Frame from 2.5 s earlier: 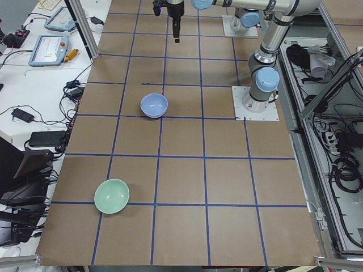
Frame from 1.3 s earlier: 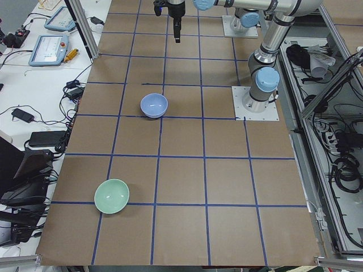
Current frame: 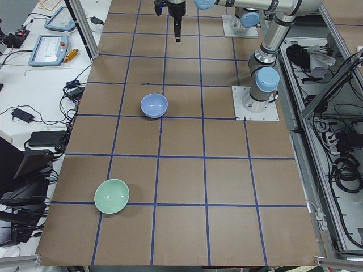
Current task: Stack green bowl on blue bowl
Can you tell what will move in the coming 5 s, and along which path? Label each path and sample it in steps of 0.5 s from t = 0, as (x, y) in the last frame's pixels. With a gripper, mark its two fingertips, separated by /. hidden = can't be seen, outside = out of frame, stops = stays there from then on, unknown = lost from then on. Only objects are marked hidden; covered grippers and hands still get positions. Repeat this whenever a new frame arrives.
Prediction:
robot's left gripper: (178, 43)/(179, 31) (177, 44)/(178, 32) (174, 47)/(177, 35) (163, 72)/(172, 60) (150, 102)/(164, 91) (145, 135)/(162, 124) (134, 158)/(153, 149) (129, 175)/(148, 167) (123, 185)/(143, 180) (119, 190)/(139, 185) (117, 194)/(137, 190)

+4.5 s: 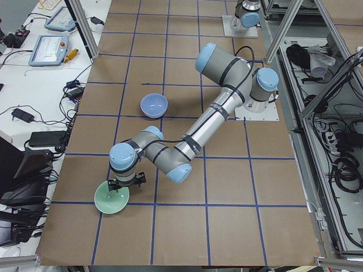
green bowl: (112, 196) (112, 196) (112, 196) (112, 196) (111, 198) (110, 200) (110, 196) (110, 191) (110, 176) (110, 147) (118, 125)
robot's left gripper: (119, 190)/(139, 185) (117, 194)/(137, 190) (119, 196)/(138, 191) (119, 198)/(137, 194) (120, 199)/(136, 195) (127, 197)/(129, 197) (127, 197)/(128, 196) (127, 193)/(128, 192) (128, 172)/(129, 172) (127, 142)/(128, 141) (129, 110)/(130, 109)

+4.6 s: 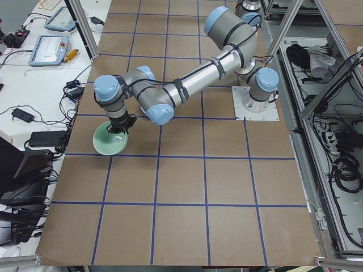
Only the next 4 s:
green bowl: (110, 139) (121, 120) (133, 102) (142, 99) (148, 101) (154, 103) stops
robot's left gripper: (126, 133)/(127, 132) (132, 104)/(133, 103) (142, 92)/(143, 92) (154, 94)/(154, 93) (158, 95)/(159, 95) (157, 96)/(160, 92) (152, 83)/(159, 73) (159, 61)/(162, 50) (166, 42)/(167, 32)

